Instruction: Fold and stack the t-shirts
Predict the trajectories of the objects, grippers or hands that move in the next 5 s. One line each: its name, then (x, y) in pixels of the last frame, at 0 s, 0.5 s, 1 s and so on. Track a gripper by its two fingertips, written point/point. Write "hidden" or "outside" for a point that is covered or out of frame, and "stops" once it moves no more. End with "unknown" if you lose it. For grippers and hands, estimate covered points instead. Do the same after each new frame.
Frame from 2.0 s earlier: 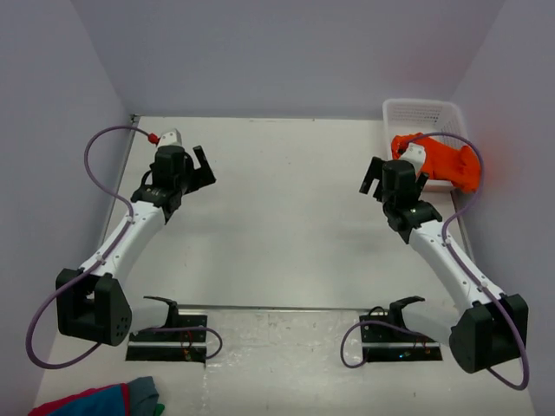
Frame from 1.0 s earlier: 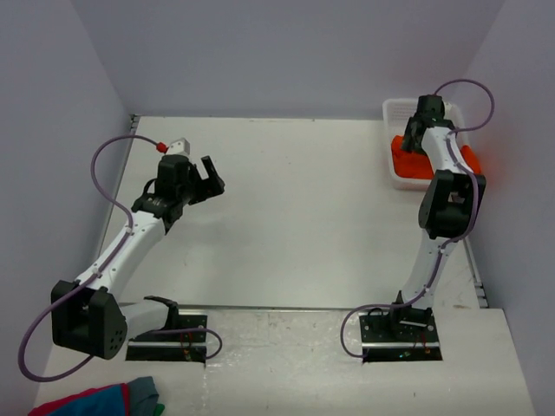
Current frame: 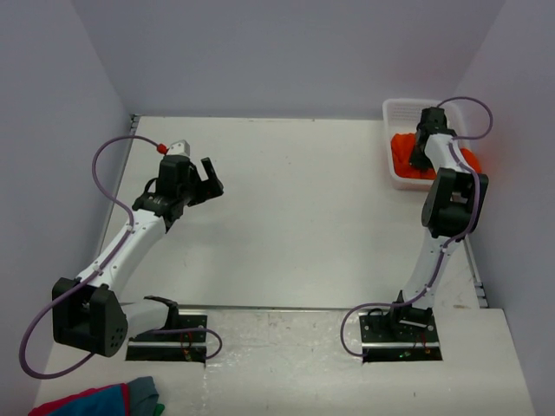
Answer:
orange t-shirt: (436, 160) (428, 146) (387, 73) (356, 97) (327, 150) (299, 203) (291, 217) (291, 217) (291, 216) stops
robot's left gripper: (195, 196)/(222, 185) (193, 194)/(220, 183) (198, 186)/(225, 177) (209, 182)/(234, 176) (207, 183)/(232, 176) (220, 191)/(244, 185) (251, 210)/(270, 207) (255, 203)/(269, 201) (256, 193)/(256, 193) (248, 188)/(248, 188) (242, 189)/(242, 189)
robot's right gripper: (419, 169)/(419, 169) (415, 118)/(415, 118) (408, 16)/(408, 16) (340, 111)/(340, 111) (277, 167)/(289, 162) (310, 184)/(332, 180) (307, 205)/(325, 203) (315, 204)/(332, 203) (322, 202)/(340, 203) (311, 197)/(327, 200) (317, 197)/(317, 197)

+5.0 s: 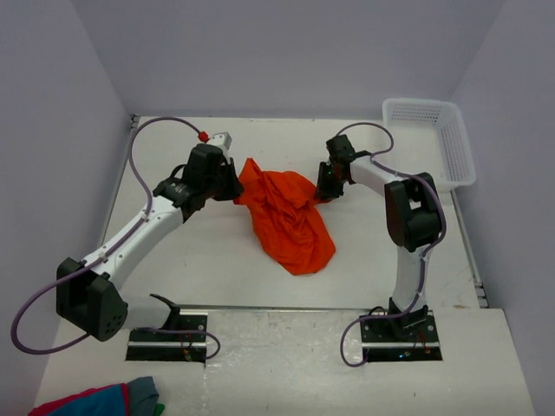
orange t-shirt: (287, 215) (282, 212) (263, 200) (251, 208) (250, 224) (231, 192) (184, 192) (220, 232) (240, 211) stops
robot's left gripper: (243, 189)/(243, 189) (220, 182)/(220, 182) (164, 148)/(164, 148) (85, 142)/(85, 142) (186, 130)/(186, 130) (166, 128)/(166, 128) (70, 108)/(70, 108) (191, 101)/(191, 101) (213, 111)/(213, 111) (203, 111)/(231, 109) (230, 185)/(258, 185)
robot's right gripper: (315, 197)/(320, 198) (329, 174)/(329, 174) (384, 127)/(384, 127) (421, 153)/(421, 153) (340, 143)/(340, 143) (347, 148)/(347, 148) (340, 183)/(340, 183) (324, 178)/(324, 178) (338, 187)/(338, 187) (331, 168)/(351, 167) (344, 163)/(374, 164)

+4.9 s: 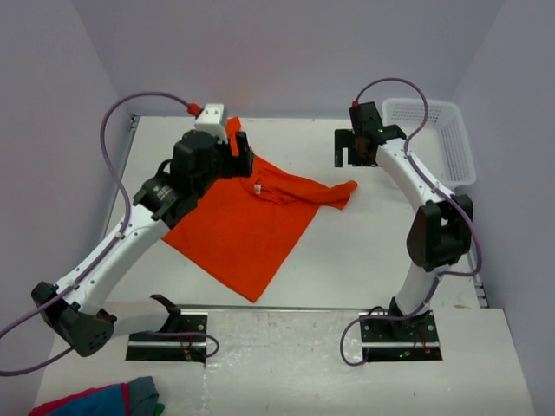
robot's left gripper: (226, 154)/(255, 155) (247, 248)/(273, 248) (251, 283)/(263, 283) (249, 296)/(263, 297) (254, 297)/(255, 297) (237, 294)/(237, 294) (224, 256)/(224, 256) (227, 254)/(227, 254) (227, 253)/(227, 253) (234, 255)/(234, 255) (237, 255)/(237, 255)
robot's right gripper: (342, 164)/(371, 164) (344, 157)/(374, 158) (346, 157)/(377, 159) (346, 160)/(376, 162) (346, 163)/(376, 165) (342, 176)/(371, 179) (339, 199)/(363, 203) (331, 205)/(348, 213) (332, 202)/(344, 210) (323, 198)/(325, 199) (297, 192)/(315, 195)

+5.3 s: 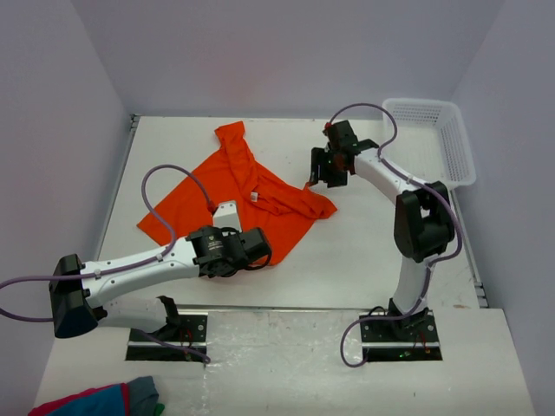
orange t-shirt: (234, 205) (234, 206) (235, 207) (235, 207) (235, 207) (240, 199) (251, 190) (277, 190) (354, 215) (386, 227) (381, 227)
robot's left gripper: (238, 256)/(238, 256) (241, 255)/(241, 255) (244, 256)/(244, 256) (244, 256)/(244, 256) (244, 257)/(244, 257) (247, 250)/(247, 250) (236, 192)/(236, 192) (141, 147)/(141, 147) (120, 137)/(120, 137) (290, 199)/(297, 201) (307, 191)/(321, 195)
robot's right gripper: (310, 184)/(326, 185) (306, 190)/(318, 191) (300, 177)/(311, 177) (298, 186)/(305, 186) (302, 186)/(302, 186) (316, 162)/(316, 162) (381, 105)/(381, 105) (421, 109)/(421, 109) (434, 124)/(434, 124) (400, 134)/(400, 134) (407, 138)/(407, 138)

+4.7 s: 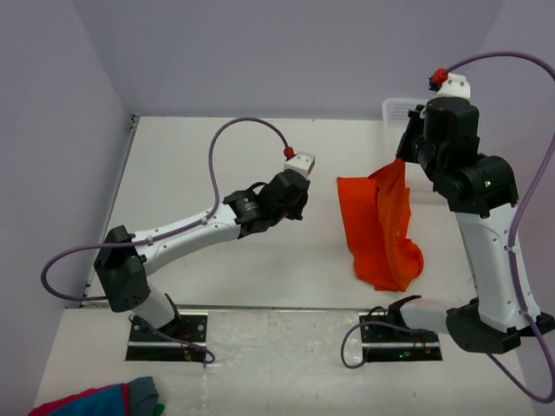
orange t-shirt: (381, 227) (381, 227) (381, 227) (381, 227) (380, 226) (330, 197) (292, 196) (283, 206) (271, 195) (258, 211) (288, 232)
robot's left gripper: (297, 201)/(303, 203) (316, 191)/(333, 195) (325, 169)/(340, 170) (339, 179)/(351, 180) (351, 183)/(351, 183) (310, 171)/(310, 171) (219, 151)/(219, 151) (161, 169)/(161, 169) (114, 173)/(114, 173) (63, 175)/(63, 175) (105, 174)/(105, 174)
robot's right gripper: (405, 136)/(405, 136) (406, 138)/(406, 138) (405, 139)/(405, 139) (405, 139)/(405, 139) (404, 141)/(404, 141) (397, 150)/(397, 150) (389, 144)/(389, 144) (410, 112)/(410, 112) (441, 105)/(441, 105) (466, 106)/(466, 106) (445, 106)/(445, 106)

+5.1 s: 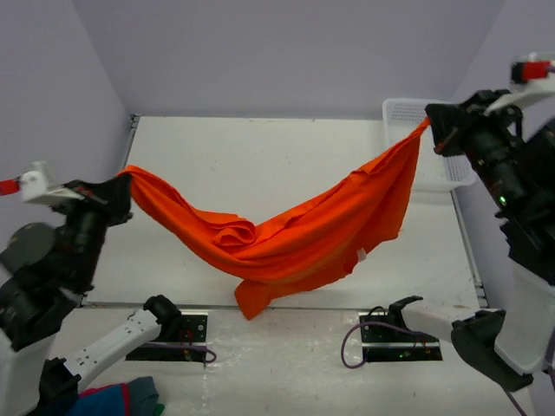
orange t-shirt: (293, 234) (299, 219) (287, 204) (253, 163) (303, 237) (274, 200) (273, 186) stops
robot's left gripper: (133, 172)/(133, 172) (193, 201)/(193, 201) (176, 184)/(176, 184) (108, 146)/(108, 146) (123, 136)/(123, 136) (191, 160)/(191, 160) (187, 160)/(187, 160) (180, 186)/(180, 186) (179, 192)/(179, 192) (183, 199)/(183, 199) (185, 201)/(185, 201)
robot's right gripper: (427, 99)/(427, 99) (333, 120)/(333, 120) (327, 99)/(327, 99) (424, 66)/(424, 66) (414, 44)/(414, 44) (315, 92)/(315, 92) (310, 86)/(337, 79) (256, 194)/(273, 185) (259, 254)/(271, 247) (258, 274)/(273, 264) (253, 275)/(268, 264)

